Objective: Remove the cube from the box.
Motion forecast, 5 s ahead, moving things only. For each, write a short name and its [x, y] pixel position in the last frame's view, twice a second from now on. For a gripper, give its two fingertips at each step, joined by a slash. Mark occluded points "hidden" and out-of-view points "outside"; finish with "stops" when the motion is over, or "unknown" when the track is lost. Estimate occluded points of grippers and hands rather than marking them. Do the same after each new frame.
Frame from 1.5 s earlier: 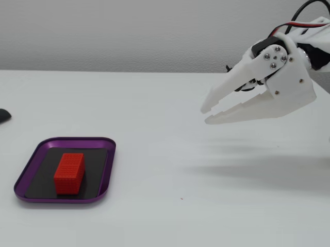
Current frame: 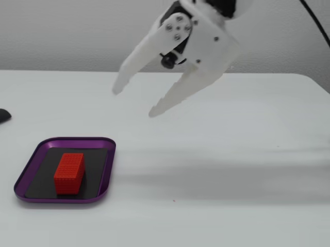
red block: [69, 173] [69, 173] [69, 173] [69, 173] [70, 174] [71, 174] [73, 143] [66, 65] [115, 66] [185, 159] [194, 172]
white robot gripper: [115, 93]/[150, 115] [34, 132]/[92, 155] [36, 157]/[92, 174] [40, 142]/[90, 161] [47, 152]/[91, 168] [55, 161]/[93, 175] [59, 136]/[90, 148] [53, 58]/[80, 76] [100, 59]/[128, 78] [171, 152]/[198, 160] [179, 149]/[205, 158]

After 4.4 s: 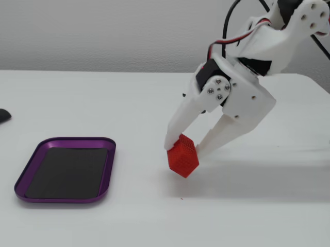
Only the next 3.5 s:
red block: [183, 155] [195, 171] [187, 172] [183, 173] stops
white robot gripper: [168, 149]/[195, 157] [182, 164]/[207, 169] [169, 87]/[193, 112] [173, 22]/[191, 64] [182, 69]/[202, 106] [196, 109]/[208, 131] [205, 121]/[208, 131] [205, 121]/[208, 131]

